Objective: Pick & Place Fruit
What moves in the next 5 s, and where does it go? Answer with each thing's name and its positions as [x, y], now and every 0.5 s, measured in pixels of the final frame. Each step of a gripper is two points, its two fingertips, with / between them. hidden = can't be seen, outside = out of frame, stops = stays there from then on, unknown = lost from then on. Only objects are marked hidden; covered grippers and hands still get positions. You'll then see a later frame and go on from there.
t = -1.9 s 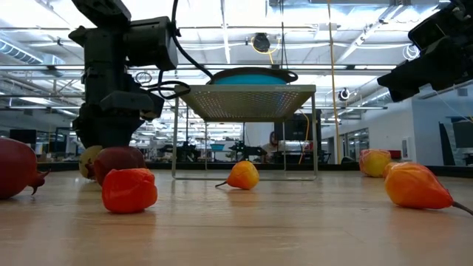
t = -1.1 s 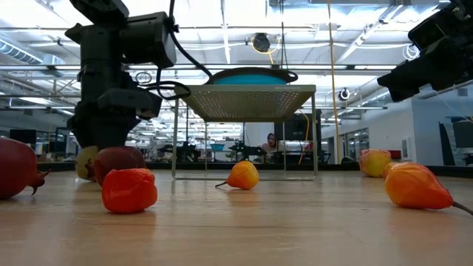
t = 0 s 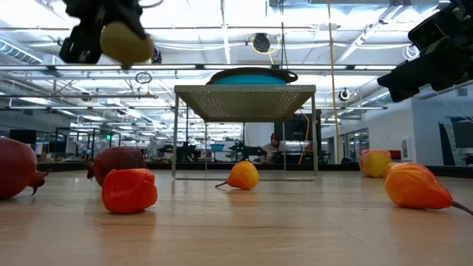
yellow-green pear: [126, 43] [144, 25] [162, 8] [170, 1] [173, 1] [174, 1] [176, 1] hidden hidden hidden hidden
robot's left gripper: [136, 58]/[148, 34] [161, 23]/outside [173, 10]/outside outside outside outside outside outside outside outside outside

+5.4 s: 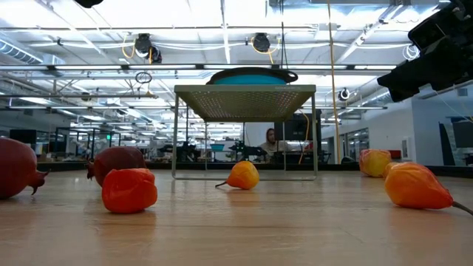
yellow-green pear: hidden hidden [240, 13] [228, 26] [227, 28] [226, 29] [225, 30] hidden hidden hidden hidden
robot's left gripper: outside outside [244, 21]/outside [229, 30]/[239, 18] [220, 26]/[229, 18] [217, 28]/[226, 21] [237, 43]/[246, 37] [254, 67]/[263, 62] [253, 78]/[261, 75] [248, 84]/[256, 80] [247, 89]/[255, 85]

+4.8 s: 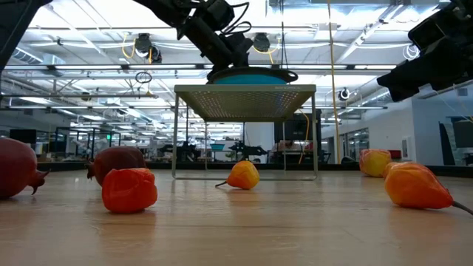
robot's left gripper: [248, 88]/[256, 84] [248, 89]/[255, 85] [246, 91]/[254, 86] [246, 90]/[255, 86] [246, 42]/[255, 34] [243, 8]/outside [244, 6]/outside [227, 12]/outside outside outside outside

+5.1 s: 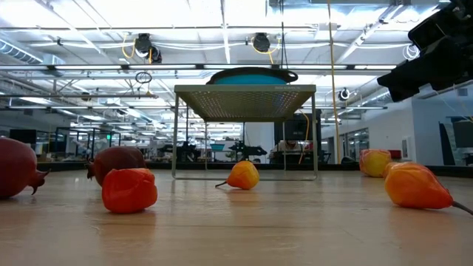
robot's left gripper: outside outside [105, 51]/[139, 31] [107, 95]/[140, 79] [122, 99]/[140, 85] [146, 91]/[146, 76] [146, 100]/[139, 88] [142, 140]/[133, 138] [140, 150]/[132, 149] [132, 166]/[124, 171] [128, 184]/[118, 193]

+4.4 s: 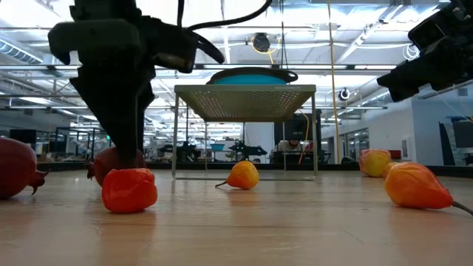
dark red pomegranate: [119, 168] [119, 168] [118, 168] [125, 128] [137, 62] [149, 19] [173, 12] hidden hidden hidden [224, 15]
robot's left gripper: [137, 161]/[129, 164] [128, 184]/[117, 194] [127, 185]/[118, 192] [128, 165]/[122, 167] [146, 71]/[157, 53] [154, 42]/[174, 24] [181, 31]/[198, 10] outside outside [219, 1]/outside [226, 16]/[235, 15]

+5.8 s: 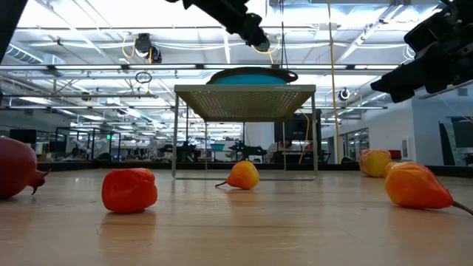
robot's left gripper: [260, 35]/[266, 39] [258, 51]/[265, 54] [247, 73]/[255, 73] [244, 77]/[252, 75] [241, 82]/[249, 80] [239, 84]/[247, 82] [239, 85]/[247, 83] [238, 84]/[248, 82] [237, 55]/[246, 53] [231, 27]/[238, 23] [223, 31]/[229, 25]

